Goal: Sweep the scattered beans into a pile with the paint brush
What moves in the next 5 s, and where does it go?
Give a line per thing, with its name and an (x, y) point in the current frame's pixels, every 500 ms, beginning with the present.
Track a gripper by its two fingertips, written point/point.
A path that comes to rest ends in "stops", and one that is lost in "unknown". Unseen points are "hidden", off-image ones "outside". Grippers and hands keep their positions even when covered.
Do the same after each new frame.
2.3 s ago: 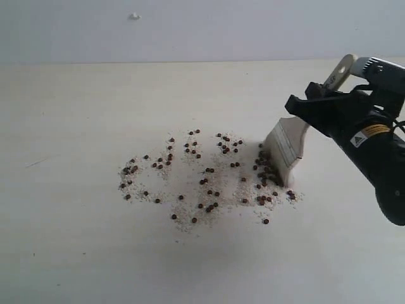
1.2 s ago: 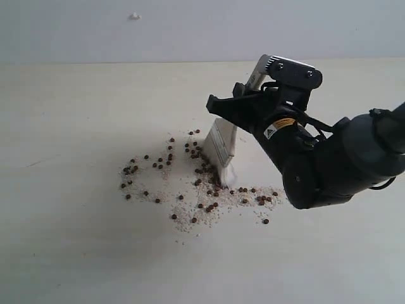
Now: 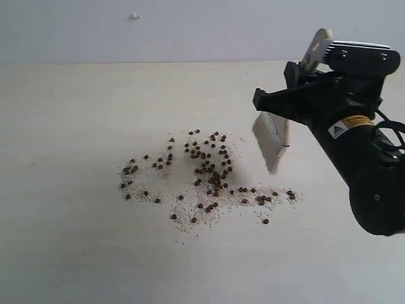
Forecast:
wooden paint brush: (285, 109) (332, 136) (342, 164) (308, 163) (274, 160) (253, 151) (251, 138) (249, 126) (243, 115) (234, 105) (200, 111)
red-brown beans with white grains: (200, 179) (200, 179) (200, 179) (197, 179) (192, 179) (187, 179) (185, 179) stops
black robot gripper: (289, 73)/(299, 76) (336, 98)/(346, 101) (348, 123)/(359, 127) (311, 122)/(322, 126) (276, 120)/(286, 123) (255, 112)/(265, 115) (252, 100)/(263, 103) (250, 88)/(260, 91) (243, 76)/(254, 80) (234, 66)/(245, 69) (204, 72)/(214, 75)

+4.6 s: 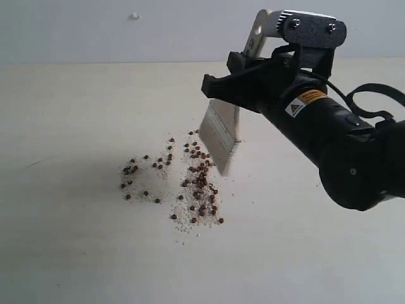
wooden paint brush: (232, 103) (192, 112) (152, 122) (133, 135) (144, 138) (166, 134) (182, 132) (171, 127) (169, 111) (175, 104) (181, 115)
red-brown beans with white grains: (183, 179) (183, 179) (183, 179) (183, 179) (186, 179) (192, 179) (202, 181) stops
black robot gripper: (232, 63)/(244, 67) (196, 74)/(207, 77) (161, 85)/(170, 88) (141, 100)/(151, 103) (149, 106)/(159, 108) (168, 103)/(177, 105) (185, 101)/(194, 102) (171, 95)/(181, 96) (169, 76)/(179, 77) (178, 72)/(187, 75) (190, 88)/(199, 92)

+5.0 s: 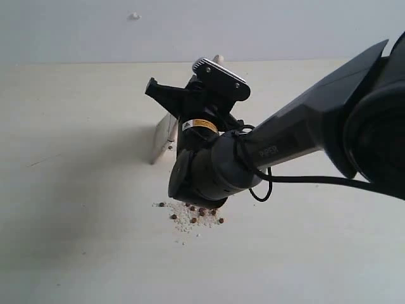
wooden paint brush: (181, 115) (204, 110) (211, 105) (213, 98) (216, 90) (210, 102) (191, 144) (177, 175) (185, 162) (193, 148) (212, 145)
red-brown beans with white grains: (202, 181) (204, 182) (204, 182) (204, 182) (204, 182) (204, 182) (204, 182) (204, 181) (207, 180) (210, 179) (211, 178)
black robot gripper: (190, 88)/(199, 92) (211, 82)/(220, 85) (216, 77)/(225, 80) (219, 64)/(230, 67) (222, 51)/(234, 54) (215, 59)/(228, 63) (193, 100)/(205, 104) (176, 130)/(188, 134) (182, 117)/(194, 121) (187, 104)/(199, 108) (199, 104)/(210, 102)

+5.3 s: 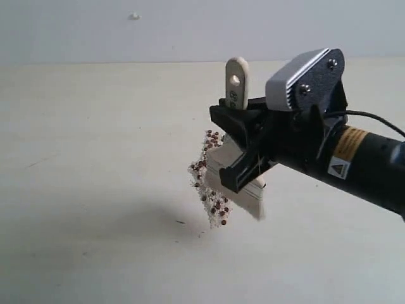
wooden paint brush: (235, 152) (227, 164) (220, 175) (213, 187) (211, 173) (209, 160) (208, 149) (208, 145) (212, 130) (227, 106) (240, 83)
red-brown beans with white grains: (211, 178) (211, 178) (211, 178) (211, 178) (212, 174) (212, 171) stops
black robot gripper: (213, 114)/(222, 105) (204, 130)/(211, 121) (195, 147)/(199, 136) (187, 163)/(187, 152) (186, 150)/(187, 139) (185, 137)/(186, 127) (184, 126)/(185, 116) (184, 122)/(185, 112) (187, 107)/(188, 97) (204, 84)/(206, 74) (224, 60)/(227, 51)

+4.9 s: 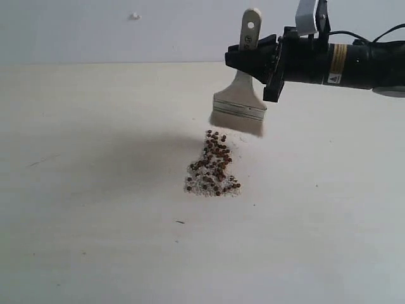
wooden paint brush: (242, 83) (232, 85) (232, 92) (229, 94) (230, 92) (233, 101) (235, 89) (239, 87) (235, 80) (232, 90) (226, 104)
black robot gripper: (226, 60)/(229, 50) (215, 62)/(217, 54) (215, 72)/(216, 65) (211, 75)/(213, 67) (211, 69)/(213, 61) (213, 78)/(214, 70) (213, 67)/(215, 60) (217, 68)/(218, 58) (218, 57)/(221, 48) (217, 67)/(219, 58) (209, 83)/(211, 74)

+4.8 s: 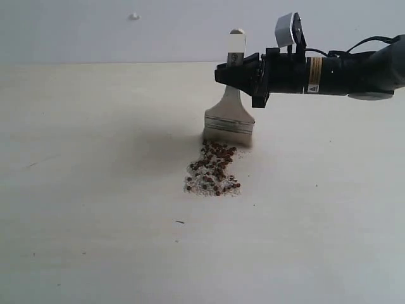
wooden paint brush: (231, 98) (218, 112) (216, 111) (214, 98) (212, 84) (203, 89) (194, 104) (196, 108) (197, 102) (199, 86) (215, 78)
black robot gripper: (215, 76)/(218, 67) (199, 92)/(201, 84) (196, 90)/(197, 81) (194, 77)/(195, 69) (191, 64)/(193, 55) (180, 70)/(182, 62) (170, 85)/(170, 78) (171, 88)/(172, 80) (171, 79)/(172, 72) (176, 62)/(177, 54) (196, 47)/(196, 39)

